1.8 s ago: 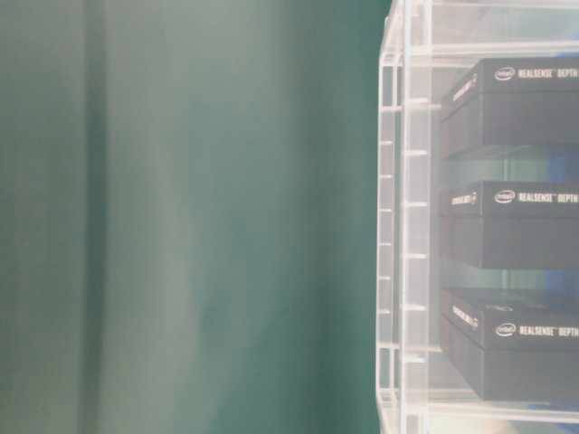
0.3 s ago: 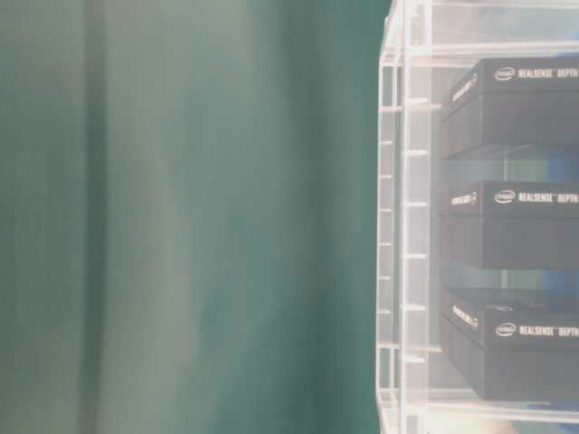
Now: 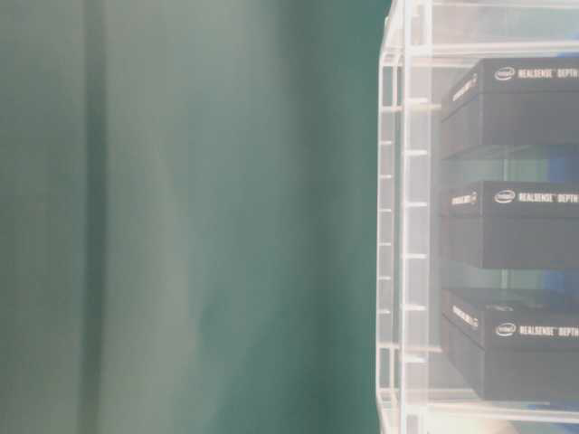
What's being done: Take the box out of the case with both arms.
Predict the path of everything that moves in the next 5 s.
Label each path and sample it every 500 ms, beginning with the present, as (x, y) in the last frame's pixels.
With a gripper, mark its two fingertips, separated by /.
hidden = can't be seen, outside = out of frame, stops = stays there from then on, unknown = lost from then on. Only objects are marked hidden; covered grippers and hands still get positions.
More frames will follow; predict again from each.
left gripper: outside outside outside outside outside outside outside outside outside (277, 382)/(279, 432) (278, 336)/(283, 405)
right gripper: outside outside outside outside outside outside outside outside (325, 2)/(335, 0) (322, 100)/(333, 46) (320, 154)/(331, 78)

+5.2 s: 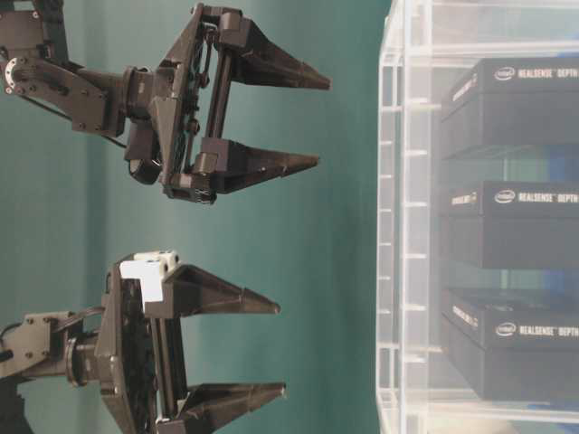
left gripper: (279, 308)/(285, 389) (288, 302)/(293, 382) (295, 297)/(299, 377) (295, 297)/(299, 377) (295, 297)/(299, 377) (296, 297)/(299, 377) (300, 297)/(305, 377) (327, 296)/(332, 376) (382, 295)/(387, 376) (446, 294)/(451, 374) (473, 294)/(478, 370)
right gripper: (319, 160)/(330, 85) (318, 161)/(330, 85) (319, 160)/(330, 83) (319, 157)/(330, 80) (319, 157)/(330, 80) (319, 157)/(330, 80) (321, 158)/(332, 81) (341, 159)/(349, 81) (390, 159)/(394, 82) (447, 160)/(450, 85) (471, 160)/(475, 88)

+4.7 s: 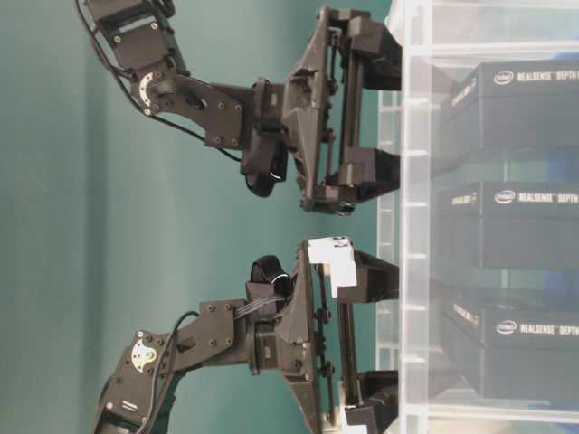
black RealSense box: (519, 113) (519, 113) (519, 114) (518, 114) (507, 107) (496, 99) (370, 104) (293, 111) (278, 111) (273, 110) (273, 110)
black RealSense box: (521, 339) (521, 340) (521, 342) (521, 343) (509, 344) (496, 346) (372, 334) (267, 343) (244, 349) (240, 352) (240, 352)
left gripper: (472, 294)/(478, 373) (474, 294)/(479, 368) (476, 295)/(480, 362) (477, 295)/(481, 358) (457, 298)/(461, 364) (437, 302)/(439, 371) (320, 290)/(325, 360) (221, 299)/(227, 369) (201, 304)/(206, 374) stops
right gripper: (470, 160)/(473, 86) (471, 160)/(476, 89) (471, 160)/(478, 92) (471, 160)/(479, 94) (460, 155)/(466, 89) (448, 150)/(452, 84) (339, 154)/(345, 88) (247, 155)/(255, 87) (226, 155)/(234, 86) (220, 155)/(228, 86) (220, 155)/(228, 86)

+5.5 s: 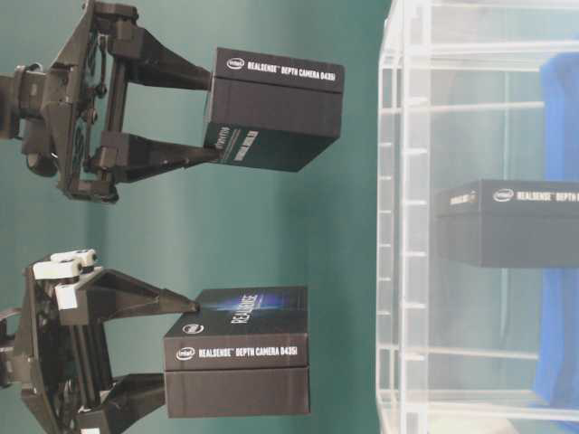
black RealSense box: (273, 110) (273, 102) (255, 68) (219, 18) (198, 4) (196, 3) (196, 3) (221, 3) (258, 5) hidden hidden
black RealSense box: (240, 352) (239, 351) (207, 382) (184, 418) (188, 429) (187, 429) (189, 429) (221, 431) (324, 431) (464, 429) (574, 428)
left gripper: (198, 307)/(203, 376) (197, 306)/(201, 376) (154, 328)/(158, 406) (94, 389)/(96, 432) (61, 432)/(63, 432) (60, 432)/(61, 432) (64, 432)/(66, 432) (104, 432)/(105, 432) (232, 432)/(233, 432) (426, 432)/(427, 432) (577, 432)/(577, 432)
right gripper: (220, 155)/(228, 86) (219, 147)/(227, 79) (192, 127)/(201, 44) (143, 69)/(153, 0) (112, 27)/(123, 0) (109, 23)/(119, 0) (109, 22)/(119, 0) (133, 27)/(143, 0) (244, 38)/(252, 0) (432, 46)/(435, 0) (577, 54)/(577, 0)

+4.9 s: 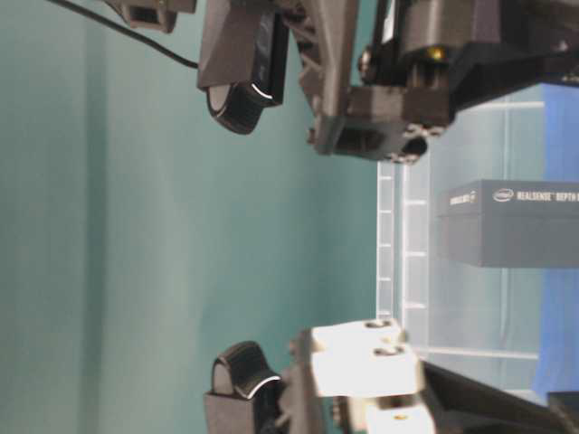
left gripper: (577, 432)/(577, 432) (577, 429)/(577, 432) (577, 425)/(577, 432) (563, 429)/(563, 432) (413, 430)/(414, 432) (232, 423)/(233, 432) outside outside outside outside outside
right gripper: (577, 52)/(577, 0) (577, 59)/(577, 0) (577, 65)/(577, 0) (554, 56)/(556, 0) (409, 41)/(415, 0) (252, 40)/(260, 0) outside outside outside outside outside

